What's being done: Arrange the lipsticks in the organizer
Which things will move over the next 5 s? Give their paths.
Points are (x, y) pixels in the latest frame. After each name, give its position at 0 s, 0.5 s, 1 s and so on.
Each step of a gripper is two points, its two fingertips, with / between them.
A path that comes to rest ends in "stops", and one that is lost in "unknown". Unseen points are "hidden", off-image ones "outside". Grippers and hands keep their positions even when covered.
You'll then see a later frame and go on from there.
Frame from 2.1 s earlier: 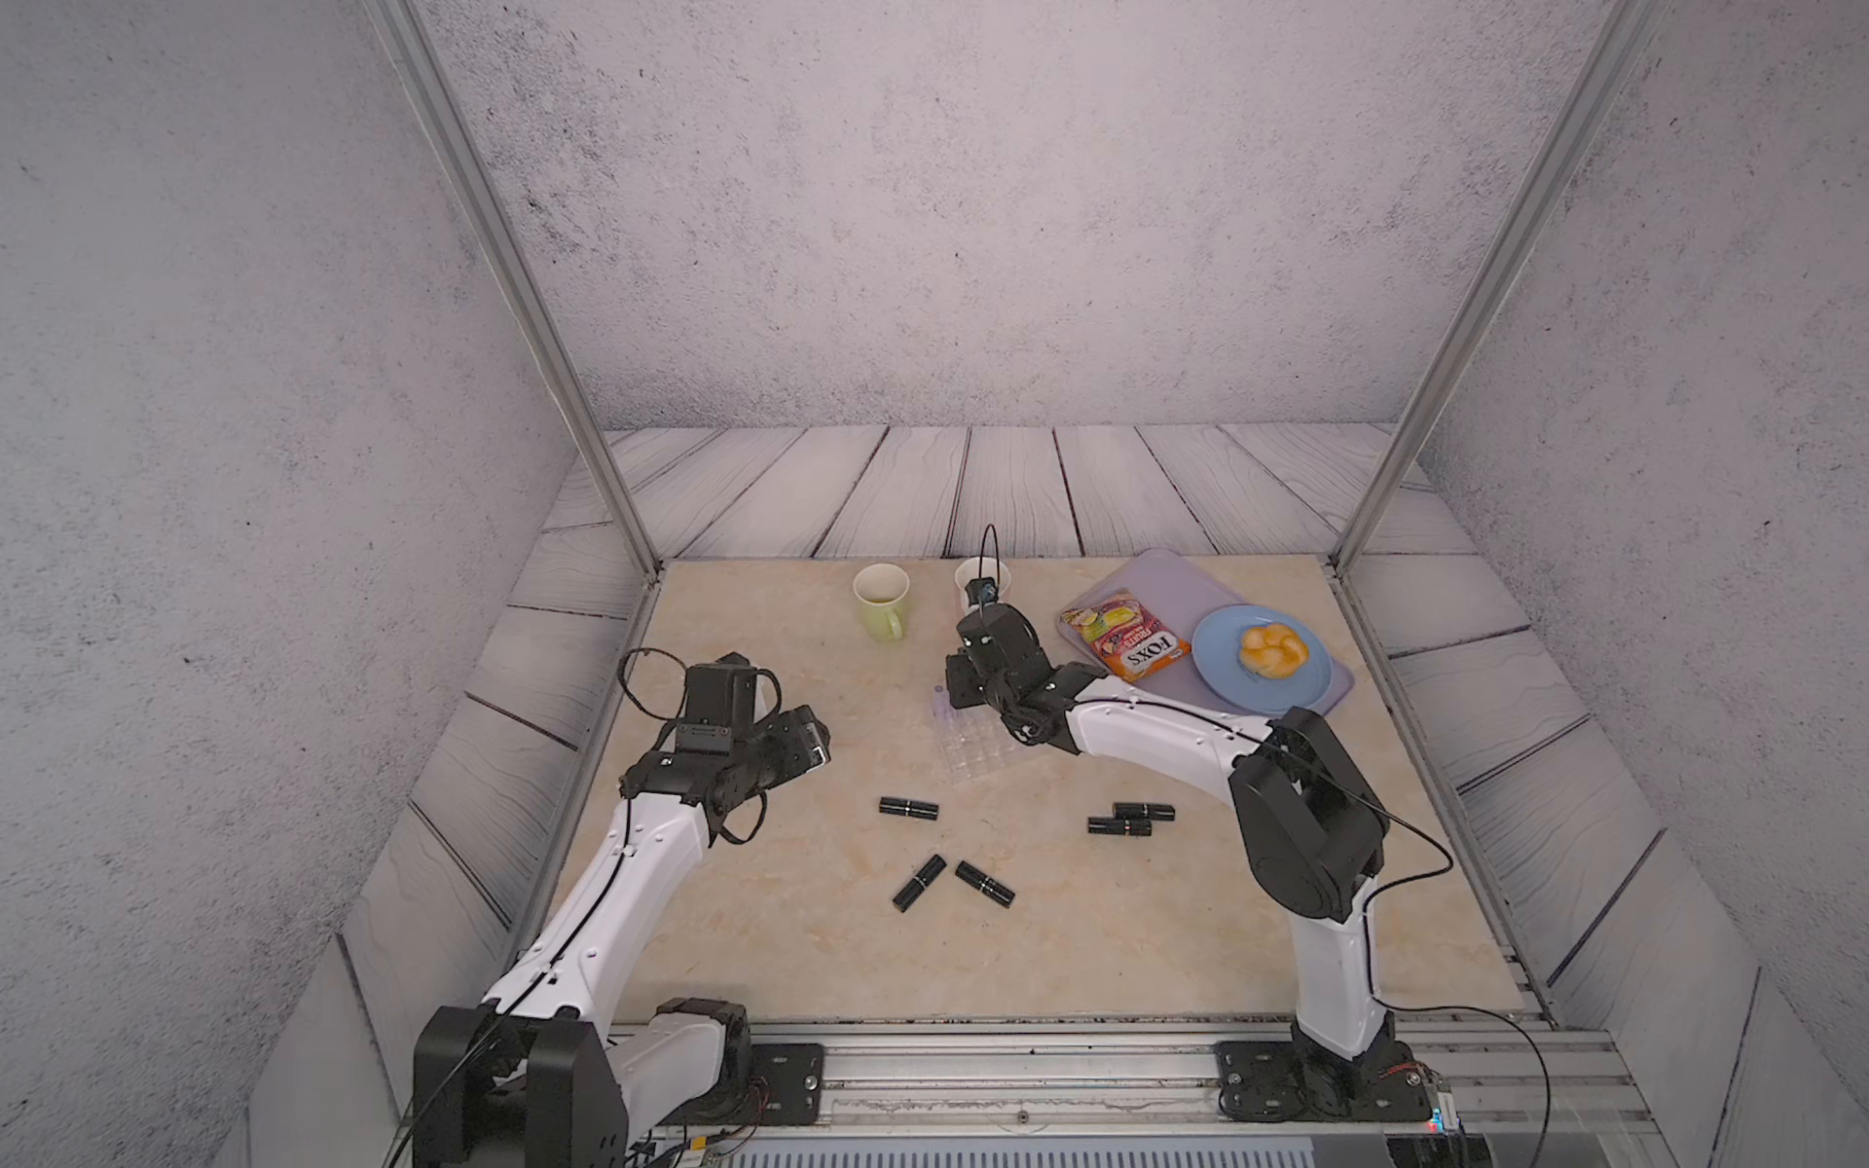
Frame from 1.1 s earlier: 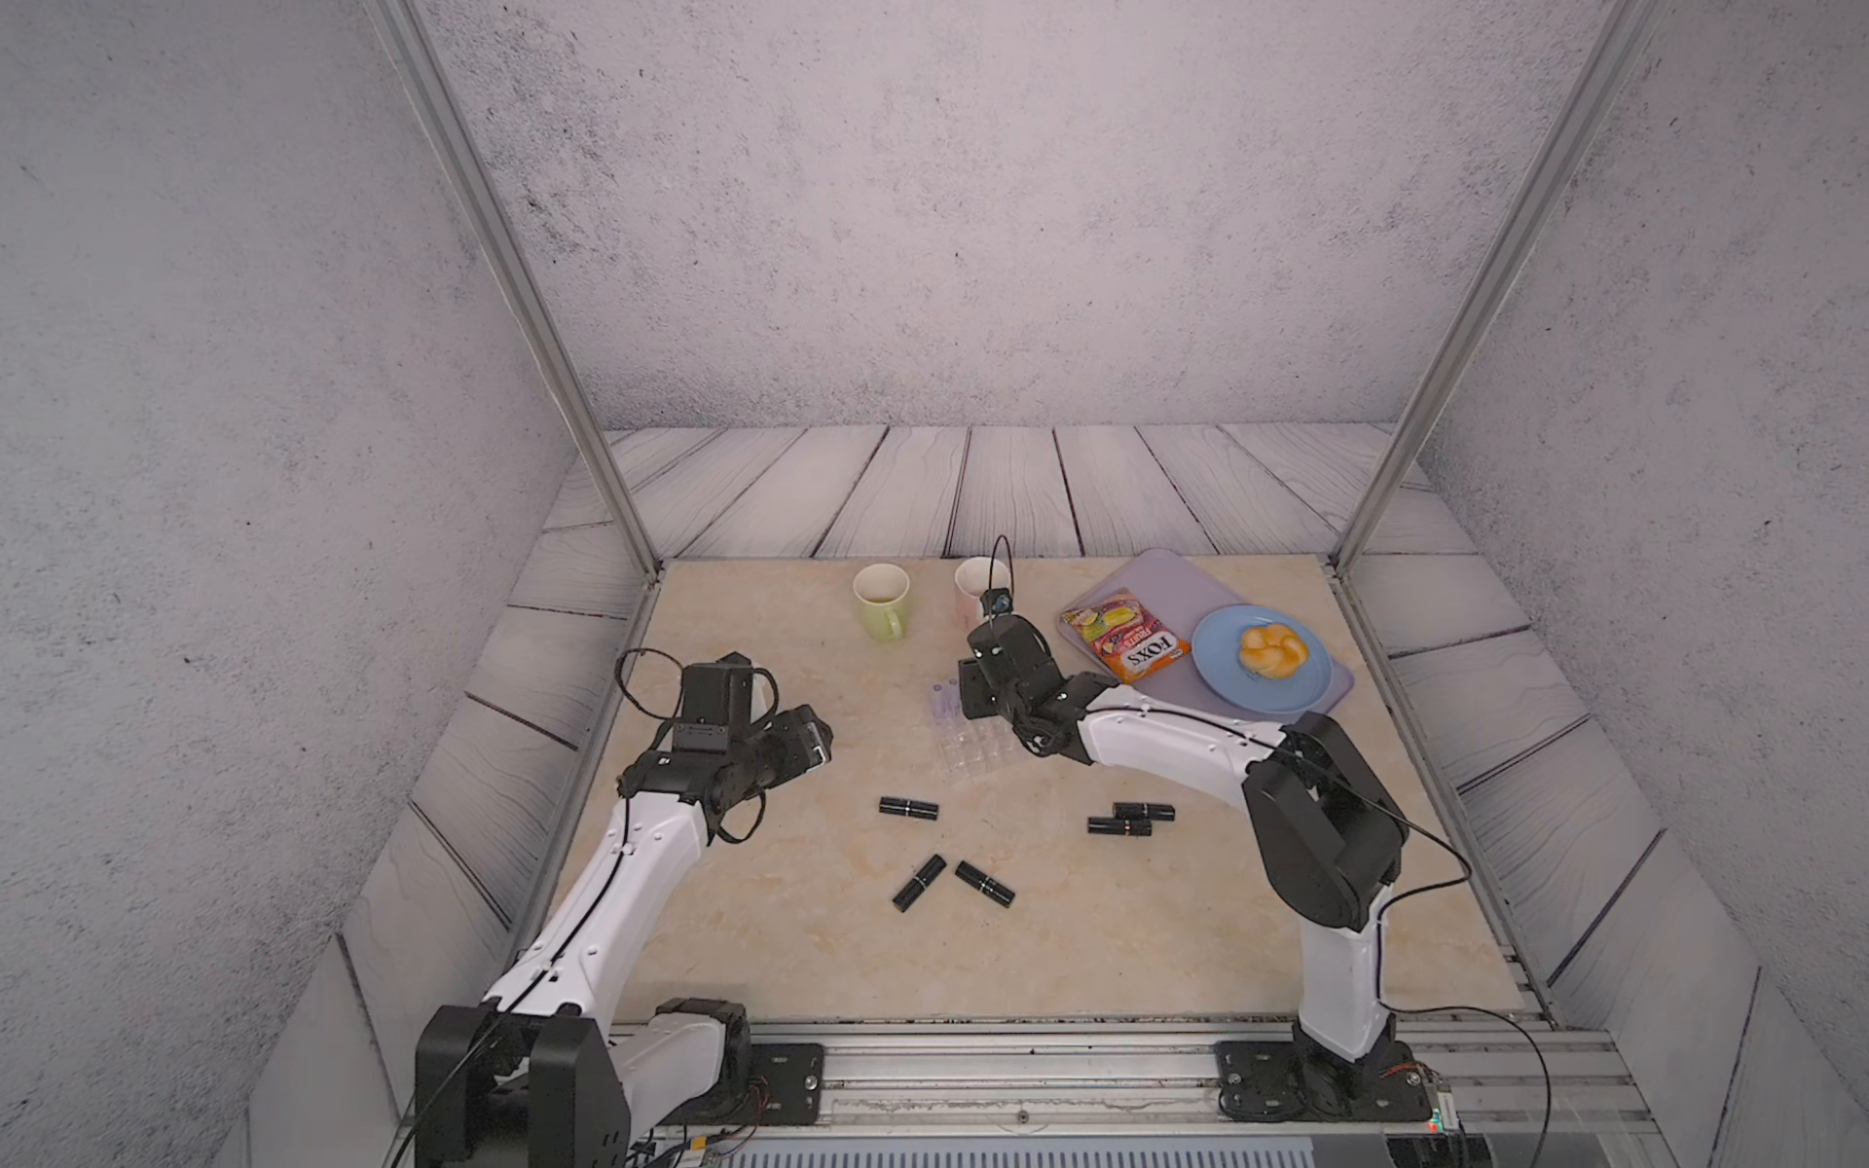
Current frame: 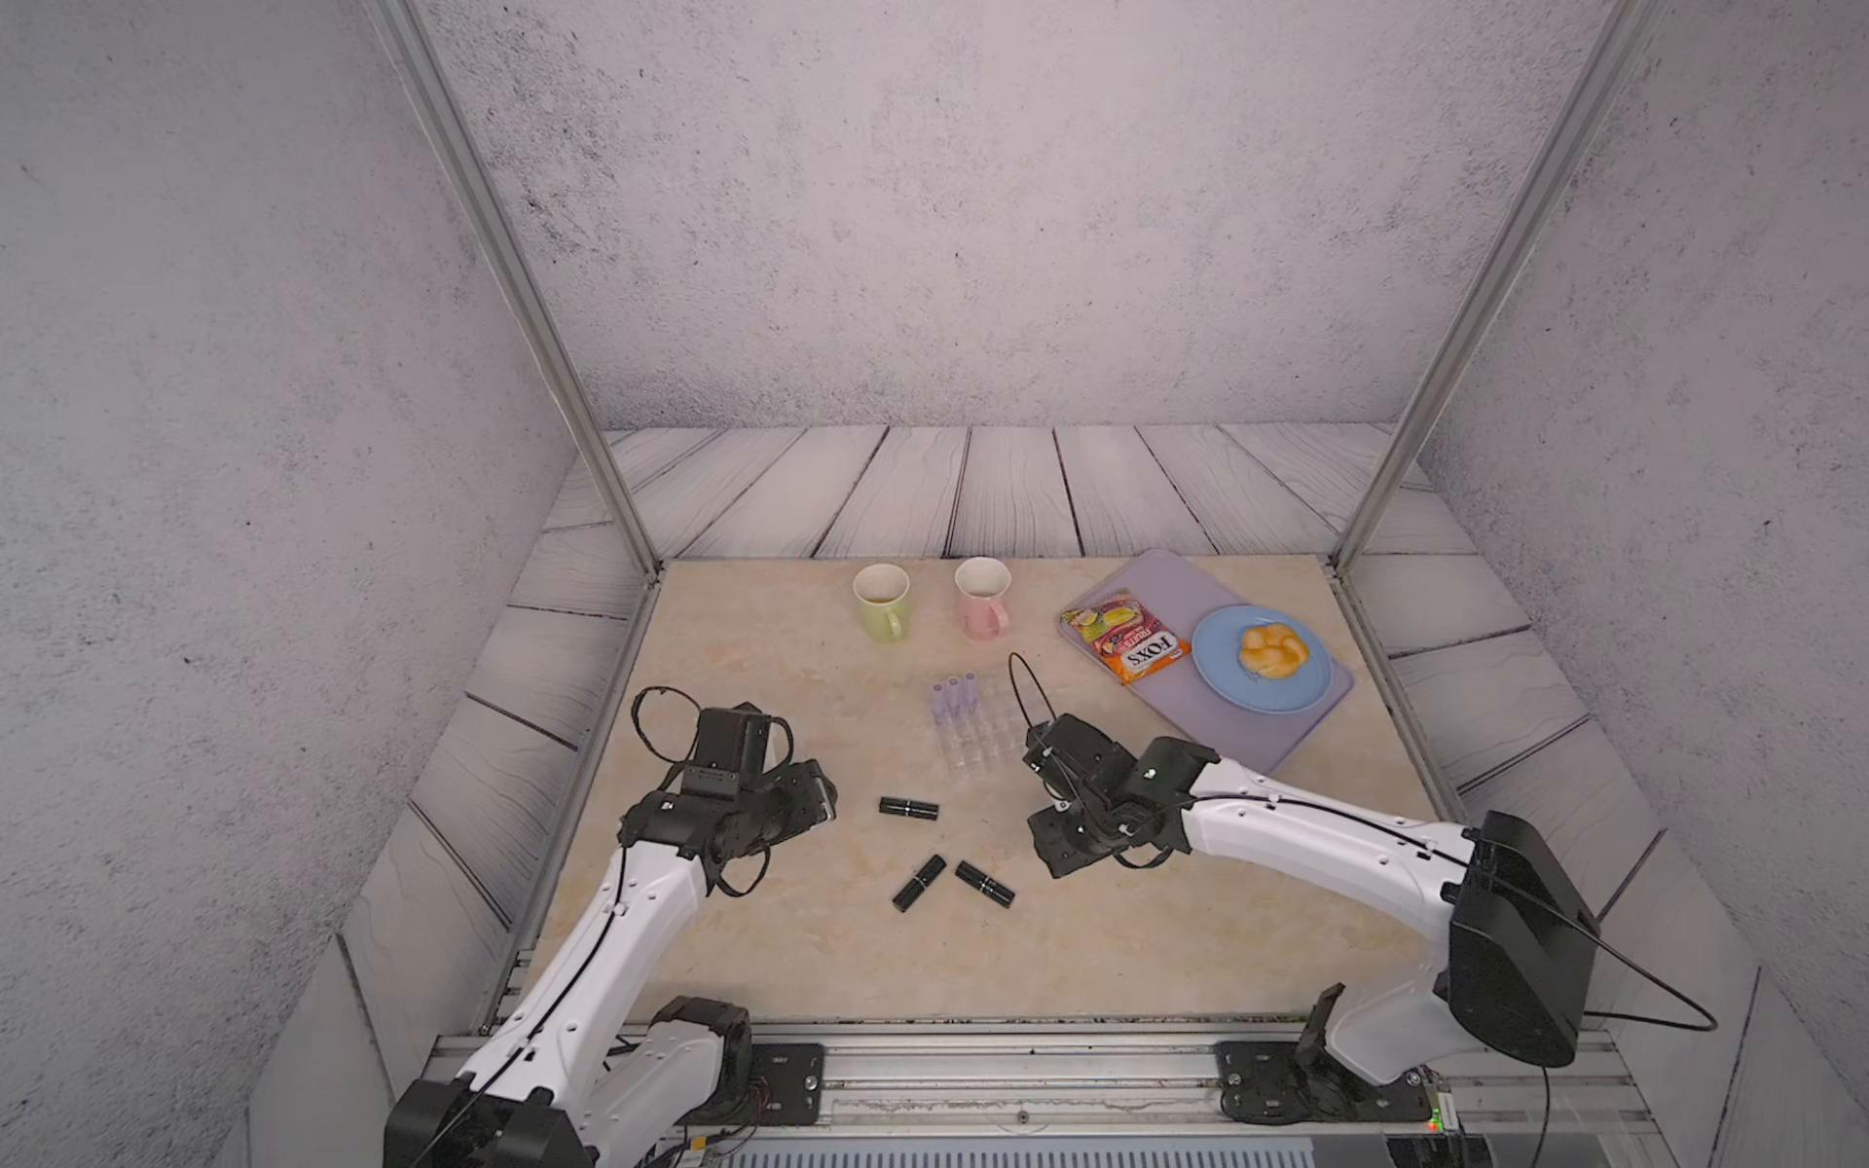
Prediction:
black lipstick: (984, 882) (984, 882) (984, 882) (984, 882) hidden (995, 816) (986, 828) (975, 844) (969, 852) (967, 848) (964, 834)
robot's left gripper: (790, 813)/(835, 793) (779, 824)/(818, 801) (774, 823)/(814, 799) (774, 823)/(814, 799) (813, 796)/(853, 779) (892, 781)/(928, 784) (920, 775)/(961, 772) (963, 850)/(997, 838) (979, 847)/(1001, 839) stops
robot's right gripper: (1040, 848)/(1079, 831) (965, 891)/(996, 861) (967, 889)/(987, 867) (974, 882)/(984, 871) (993, 838)/(1001, 825) (991, 826)/(998, 810) (995, 841)/(1000, 825) (995, 861)/(997, 844) (996, 866)/(999, 849) (996, 864)/(999, 847) (991, 863)/(998, 833)

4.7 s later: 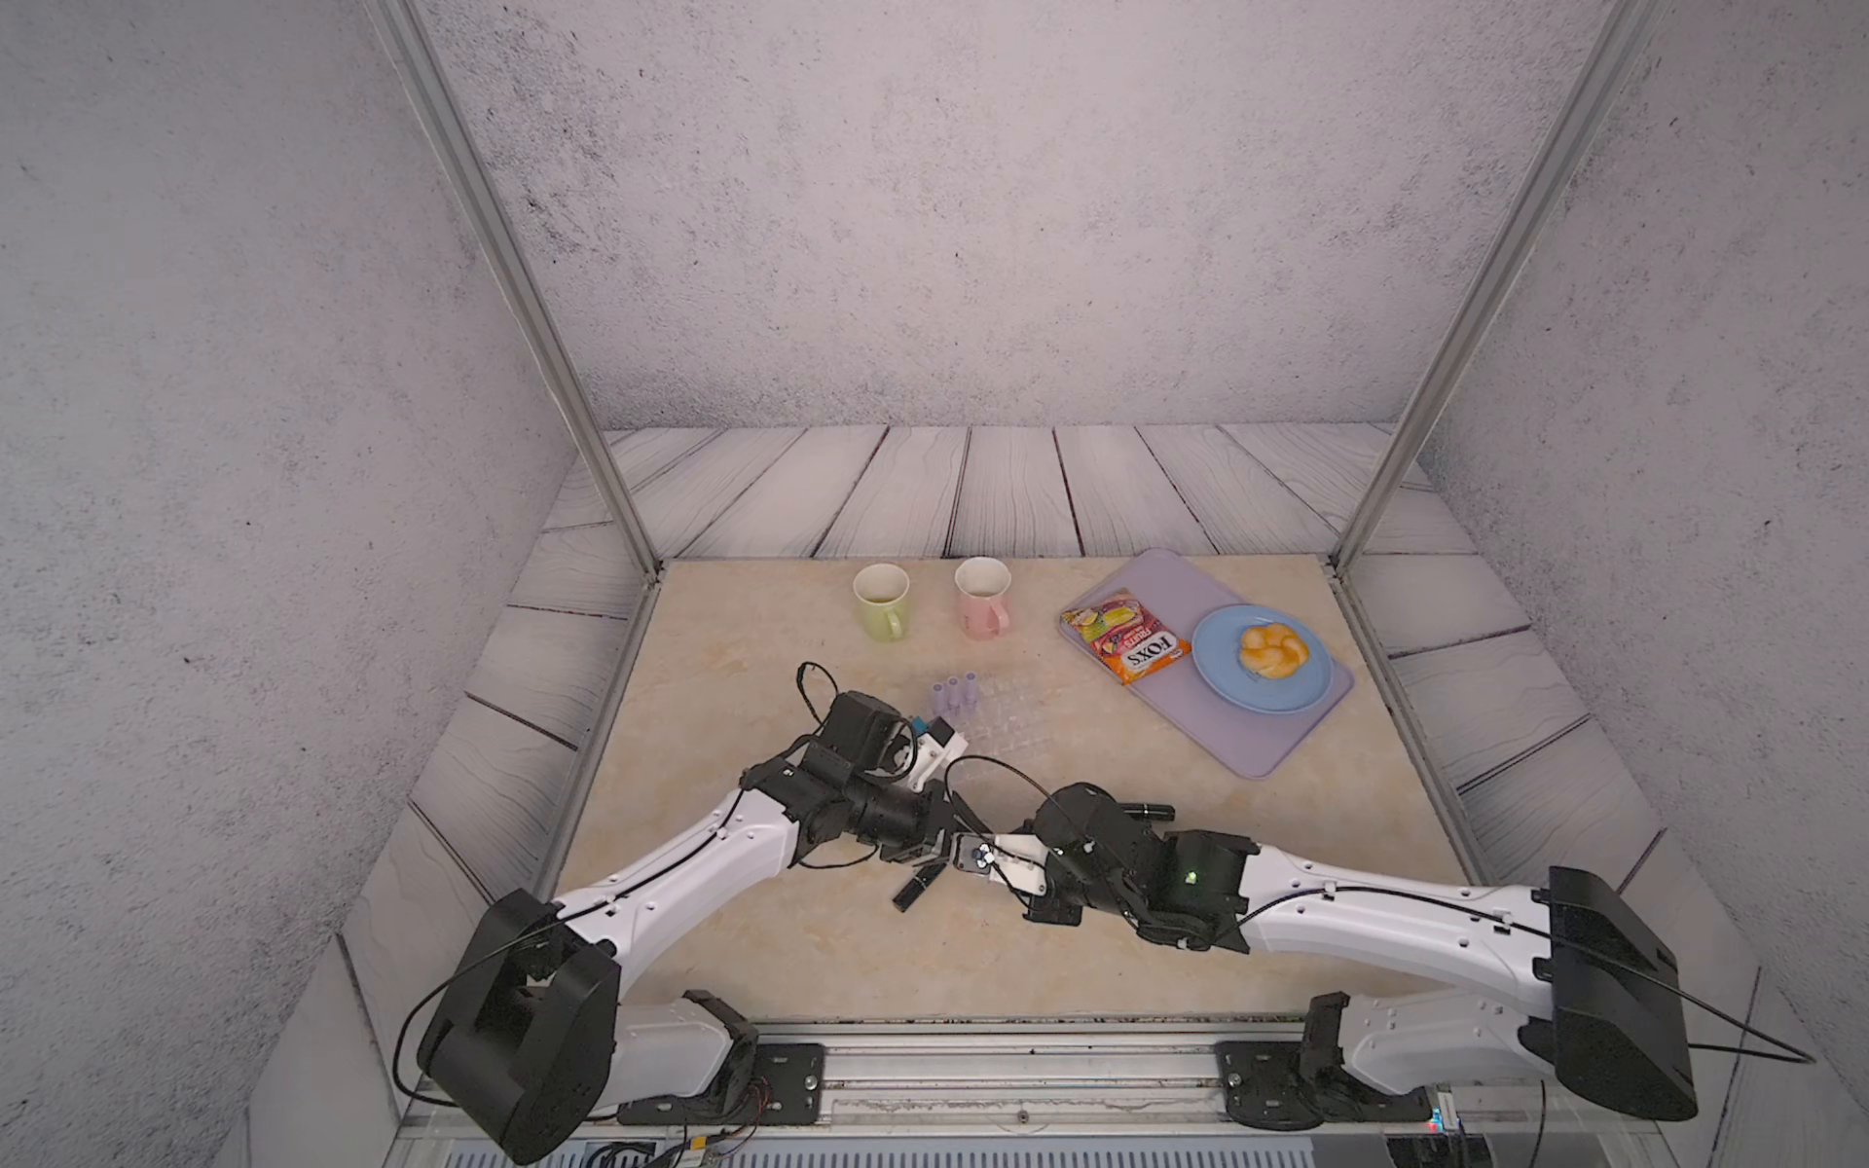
black lipstick: (967, 847) (962, 817) (964, 762) (992, 736) (999, 737) (1007, 738) (1010, 741) hidden hidden hidden hidden
robot's left gripper: (987, 850)/(997, 847) (967, 824)/(977, 819) (934, 761)/(942, 754) (975, 745)/(982, 741) (987, 748)/(995, 744) (989, 744)/(996, 740) (989, 748)/(999, 744) (836, 731)/(875, 707) (800, 771)/(839, 744) stops
robot's right gripper: (996, 864)/(999, 847) (984, 849)/(999, 805) (1089, 713)/(1123, 718) (1044, 705)/(1059, 738) (1020, 715)/(1026, 736) (1027, 716)/(1031, 733) (1027, 715)/(1030, 727) (1031, 639)/(1041, 644) (992, 646)/(1004, 644) stops

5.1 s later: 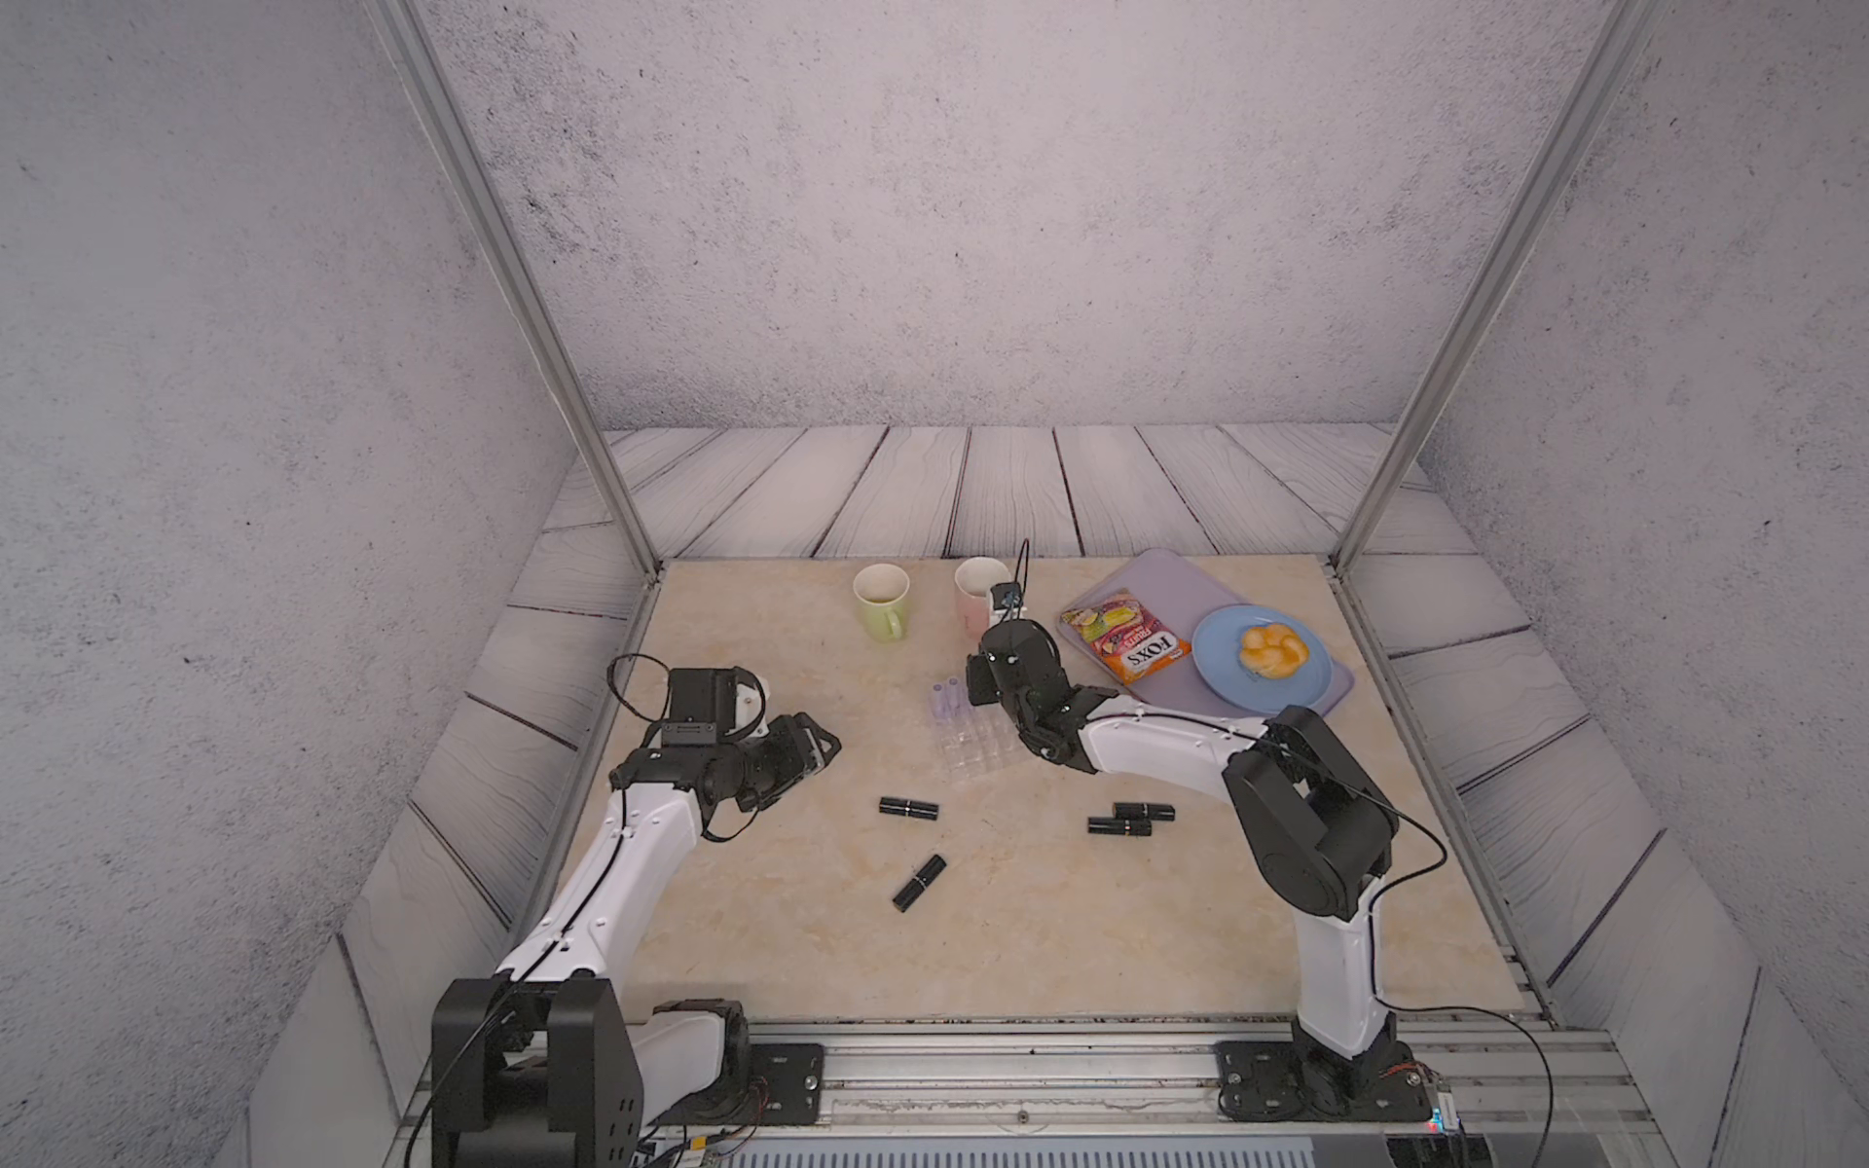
black lipstick: (920, 882) (920, 882) (920, 882) (920, 882) (920, 882) (920, 882) (921, 884) (943, 866) (993, 812) (999, 809) (1007, 795)
robot's left gripper: (804, 769)/(839, 745) (805, 769)/(839, 745) (806, 767)/(839, 743) (804, 778)/(842, 759) (864, 859)/(908, 861) (906, 863)/(942, 875) (905, 890)/(931, 903) (923, 873)/(937, 883) (981, 827)/(992, 841) (987, 830)/(997, 844) (962, 801)/(1000, 830)
robot's right gripper: (981, 646)/(993, 645) (984, 648)/(996, 647) (975, 657)/(1002, 653) (998, 633)/(1041, 631) (1028, 764)/(1070, 760) (1036, 783)/(1076, 779) (1037, 783)/(1077, 780) (1053, 794)/(1091, 796) (1024, 782)/(1051, 802) (997, 797)/(1014, 808) (1007, 790)/(1013, 797)

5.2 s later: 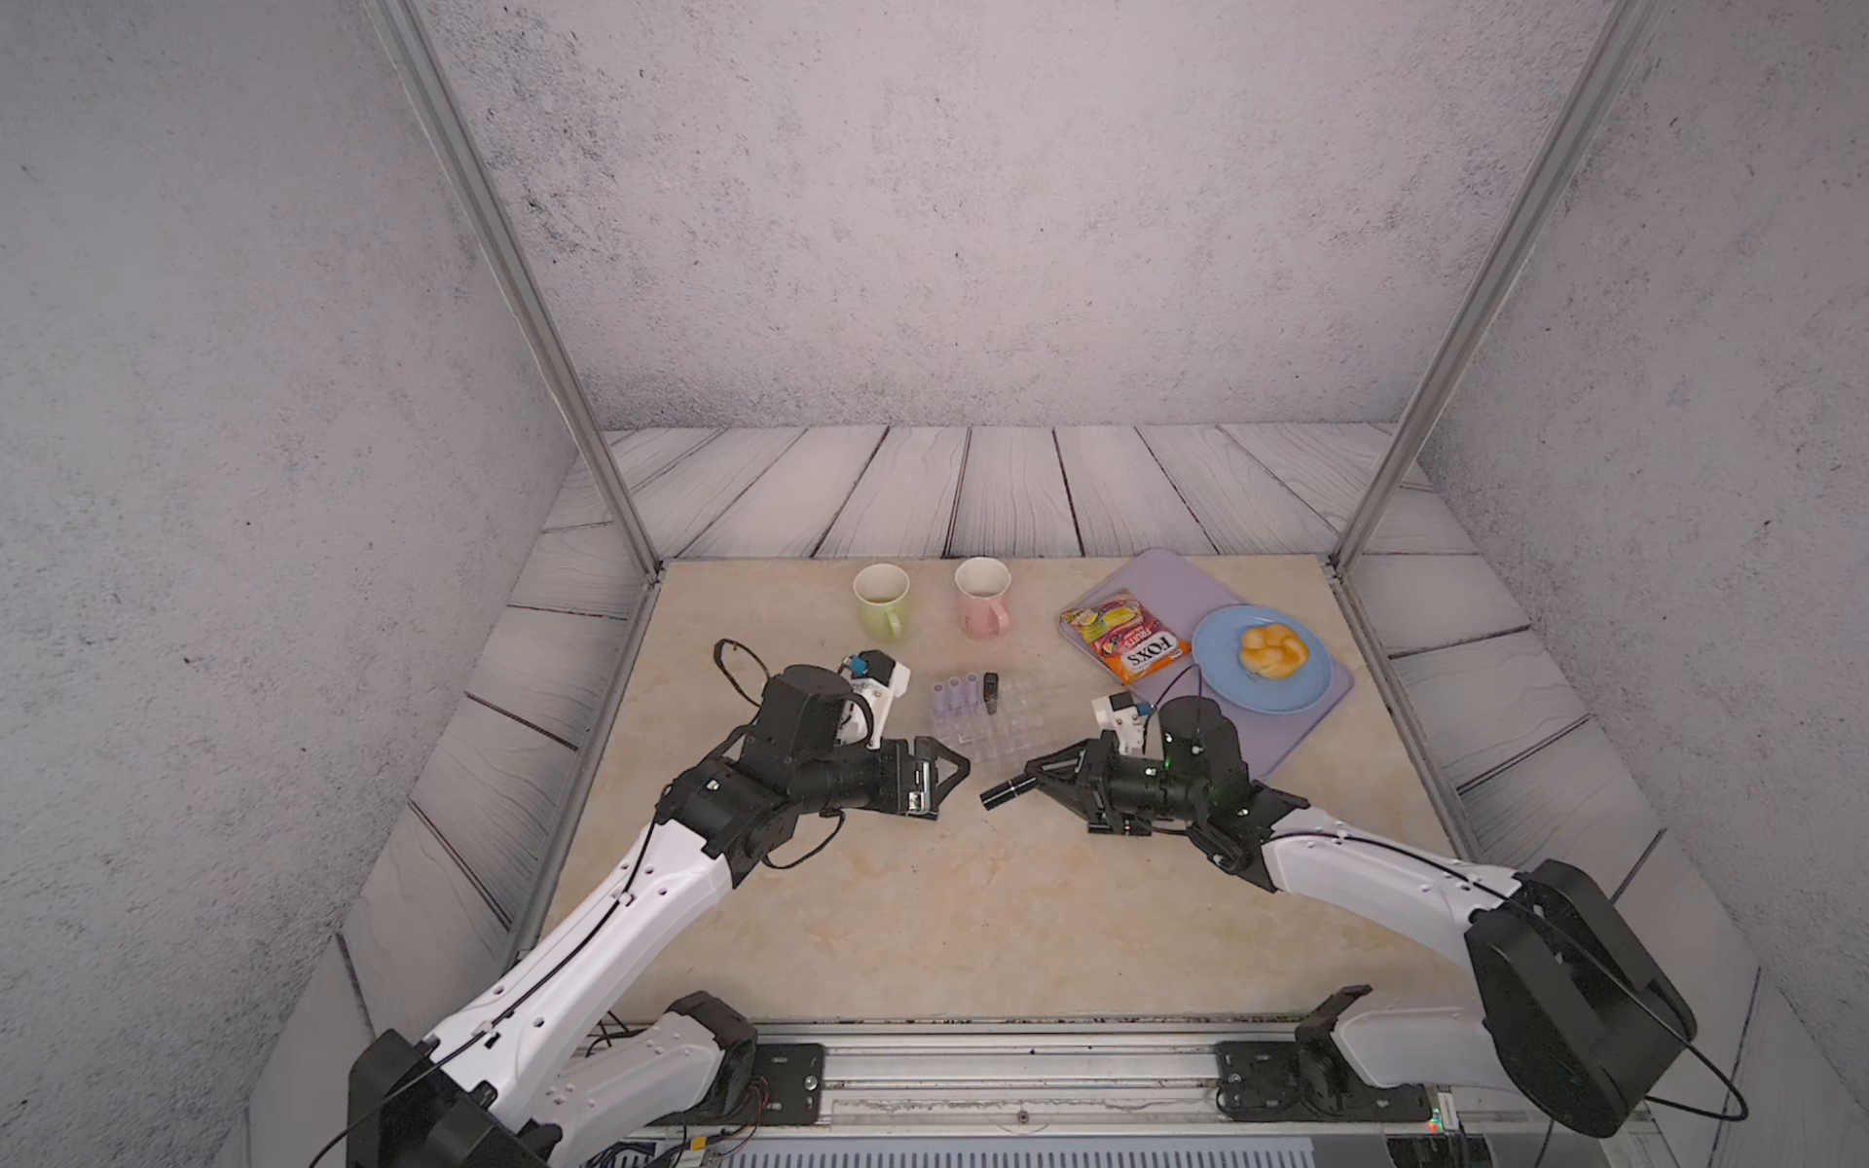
black lipstick: (1010, 788) (987, 739) (970, 707) (972, 698) (975, 695) (972, 706) (967, 729) (961, 787) (978, 792) (1001, 796) (1012, 787)
robot's left gripper: (921, 767)/(970, 769) (961, 767)/(995, 755) (972, 720)/(989, 713) (980, 707)/(990, 702) (982, 704)/(993, 701) (977, 716)/(989, 715) (972, 729)/(984, 736) (952, 791)/(961, 806) (977, 792)/(986, 807) (1001, 796)/(1010, 810) (1000, 799)/(1010, 812)
robot's right gripper: (1026, 770)/(1030, 778) (1019, 715)/(1015, 724) (1000, 706)/(996, 714) (1000, 699)/(995, 707) (1000, 695)/(993, 706) (992, 701)/(981, 719) (1045, 712)/(1032, 741) (1057, 725)/(1078, 732) (1003, 793)/(1031, 791) (987, 777)/(1012, 774) (995, 769)/(1008, 767)

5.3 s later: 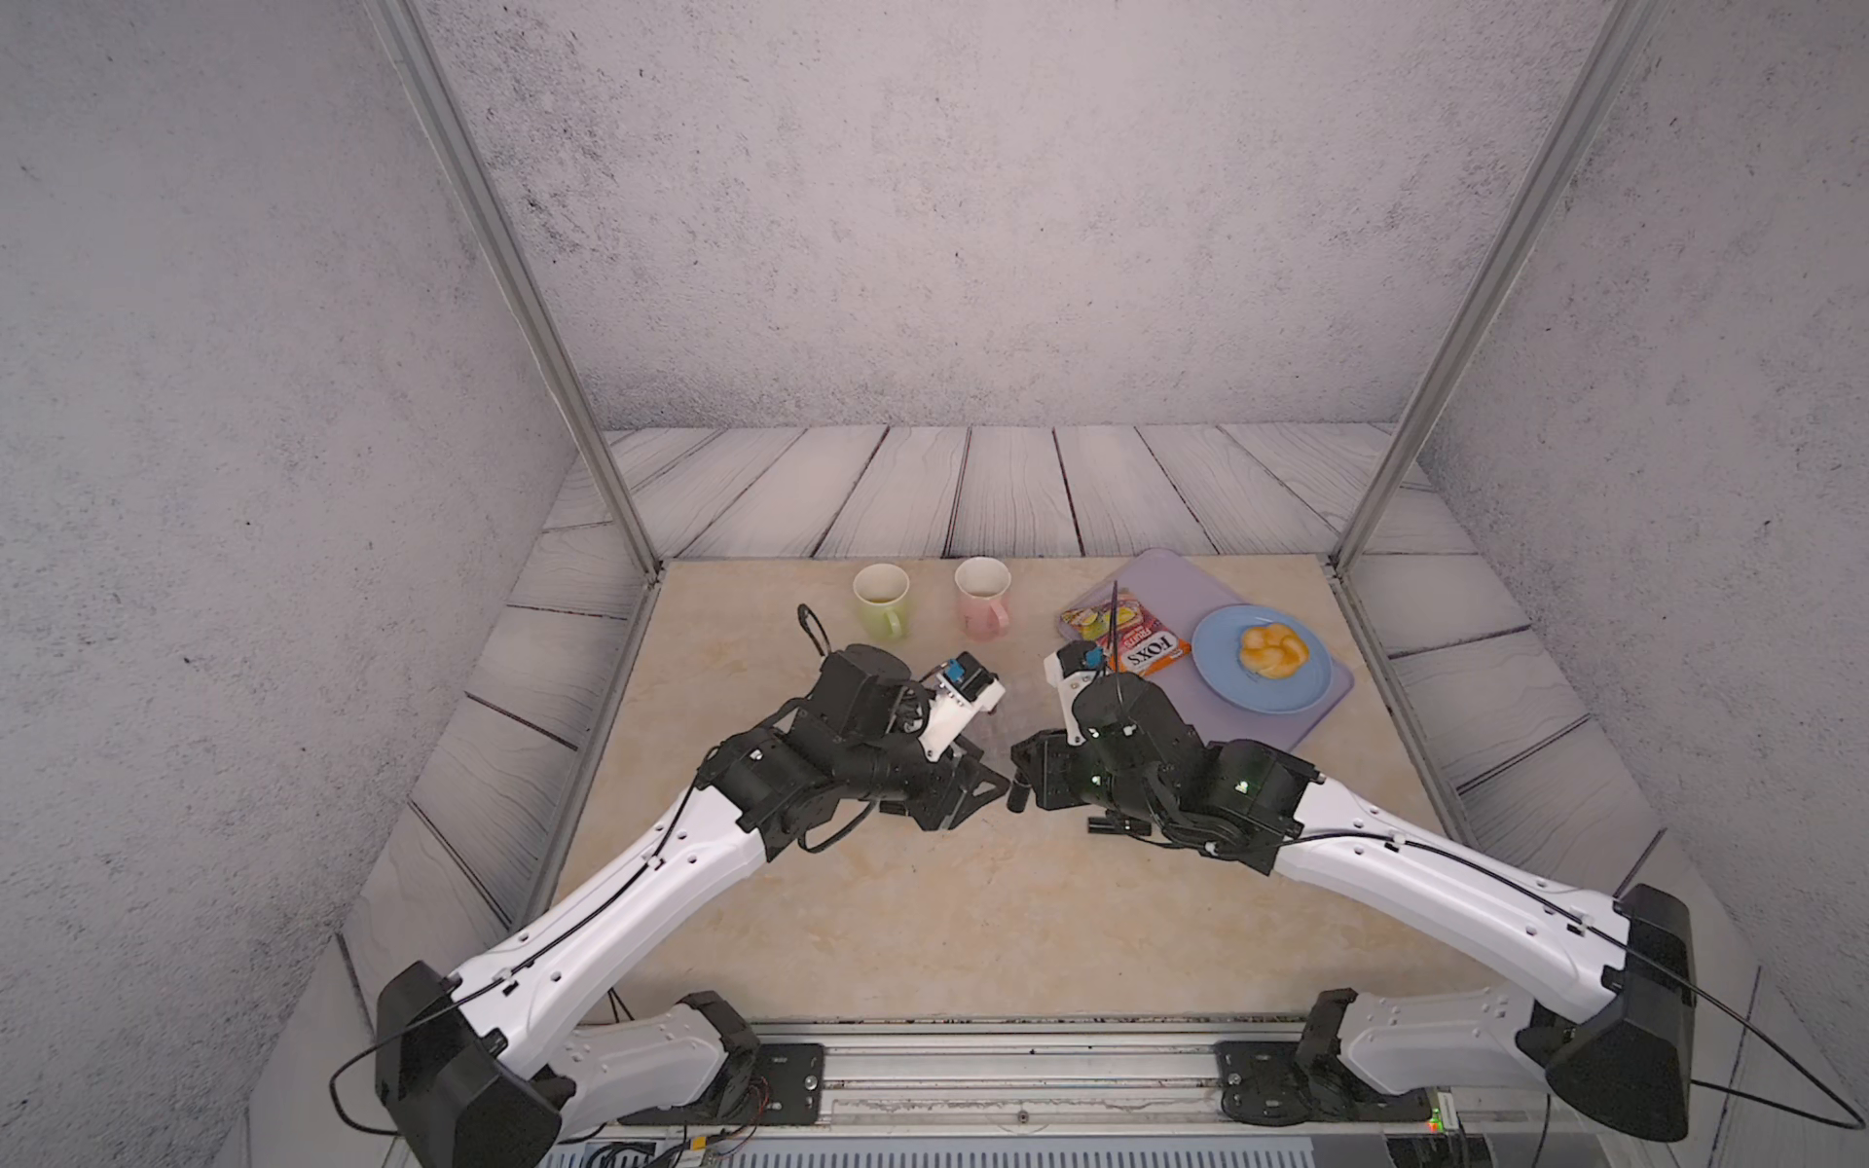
black lipstick: (1019, 783) hidden hidden hidden hidden hidden hidden (1010, 686) stops
black lipstick: (908, 806) (908, 806) (908, 806) (908, 806) (908, 806) (908, 806) (908, 806) (908, 806) hidden hidden (962, 771)
robot's left gripper: (980, 757)/(1006, 786) (826, 700)/(864, 698) (816, 726)/(853, 720) (816, 722)/(851, 715) (815, 721)/(850, 715) (816, 721)/(850, 715) (749, 736)/(787, 723) (686, 787)/(720, 760) (696, 788)/(726, 761) (708, 783)/(736, 757) (823, 769)/(847, 756)
robot's right gripper: (1016, 750)/(1030, 749) (1009, 666)/(1022, 664) (999, 637)/(1011, 636) (1002, 642)/(1014, 641) (1005, 651)/(1017, 651) (1004, 663)/(1030, 663) (946, 687)/(978, 677) (896, 834)/(924, 807) (886, 827)/(908, 800) (902, 818)/(910, 808) (957, 789)/(966, 779)

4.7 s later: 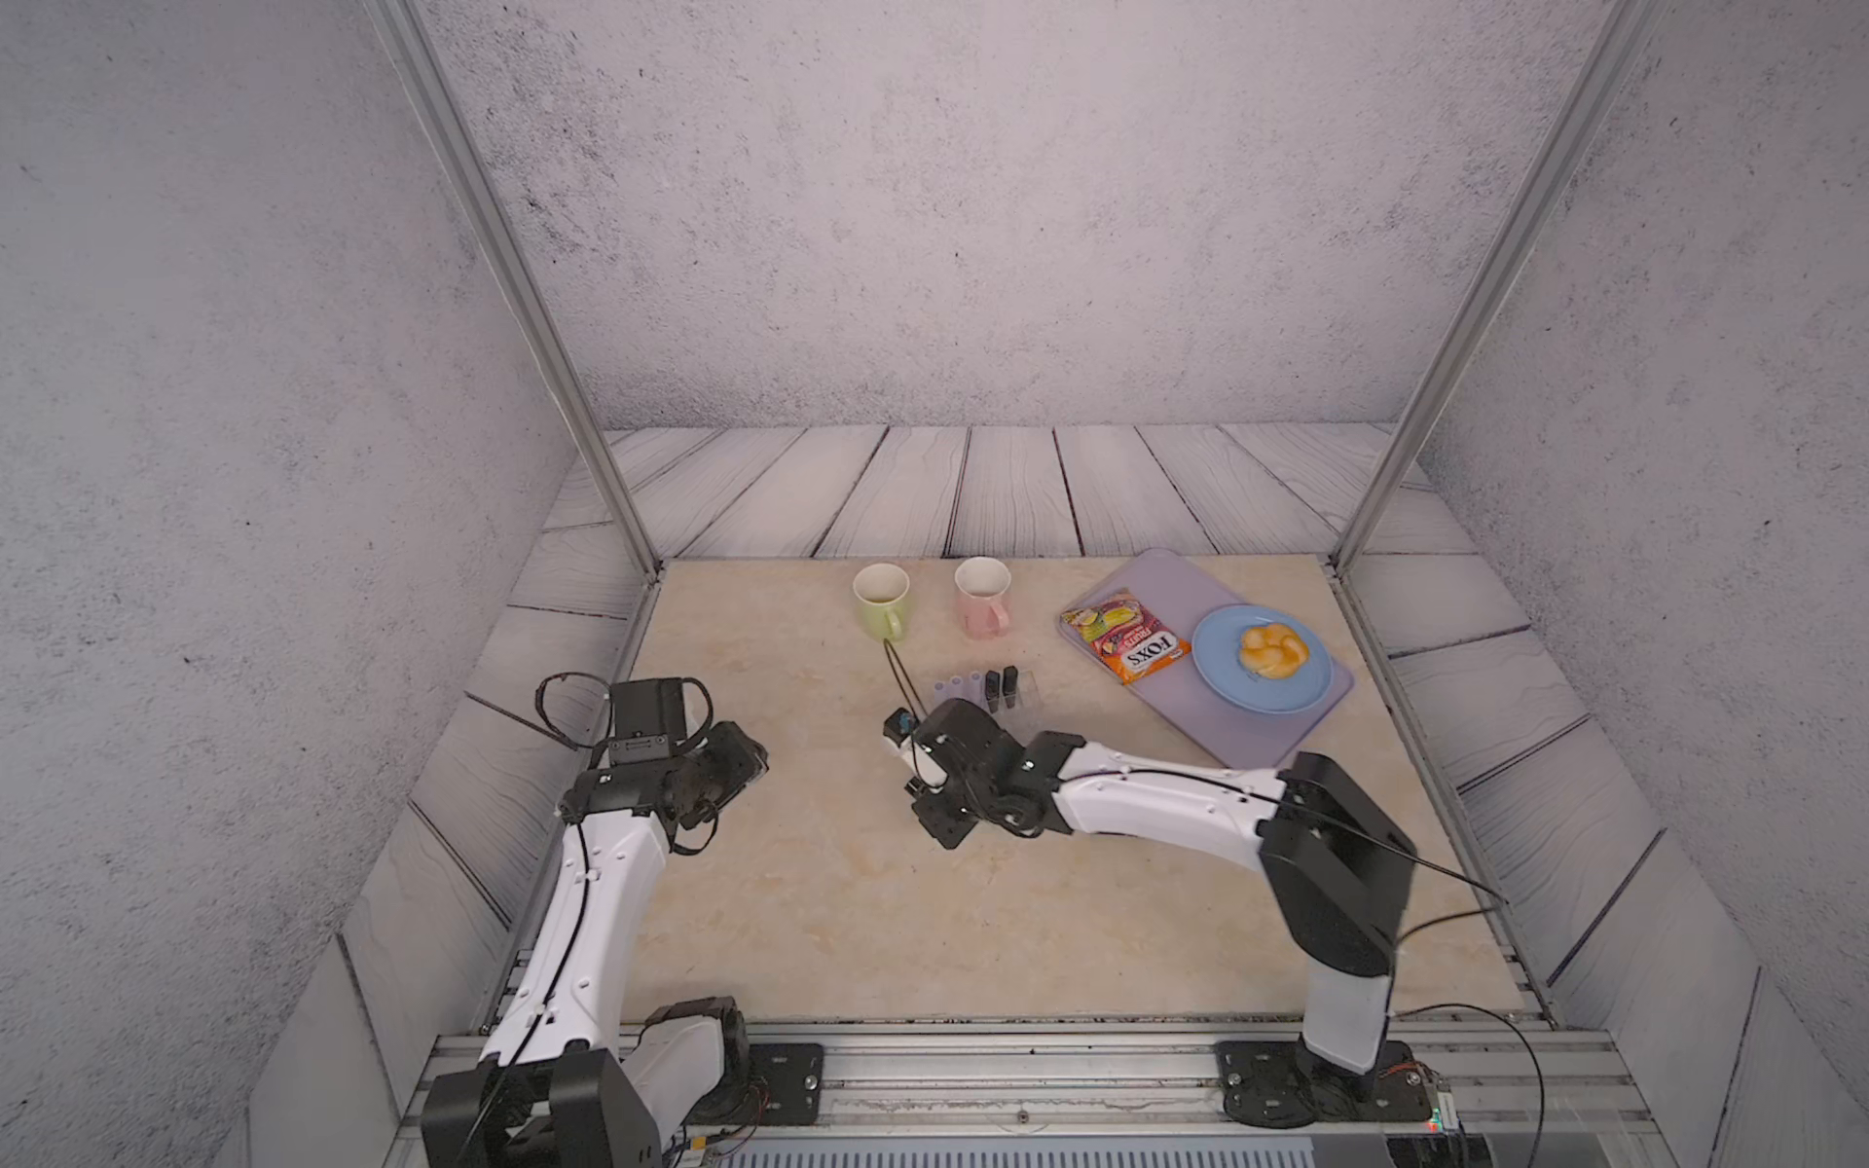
black lipstick: hidden (989, 783) (1025, 801) (1031, 794) (1027, 778) (1016, 766) (1005, 753) stops
robot's left gripper: (737, 776)/(765, 752) (861, 784)/(885, 775) (947, 826)/(972, 841) (1019, 820)/(1043, 853) (1027, 790)/(1042, 810) (1021, 788)/(1032, 803) (989, 770)/(1002, 784) (974, 770)/(986, 784) (972, 770)/(984, 784) (972, 770)/(984, 785) (940, 743)/(981, 780)
robot's right gripper: (921, 805)/(930, 796) (984, 813)/(992, 800) (1028, 817)/(1035, 800) (1019, 792)/(1026, 779) (1022, 781)/(1027, 769) (1021, 776)/(1026, 767) (1049, 721)/(1069, 716) (1016, 738)/(1050, 731) (999, 736)/(1022, 735) (988, 725)/(1003, 730) (1010, 695)/(1017, 700)

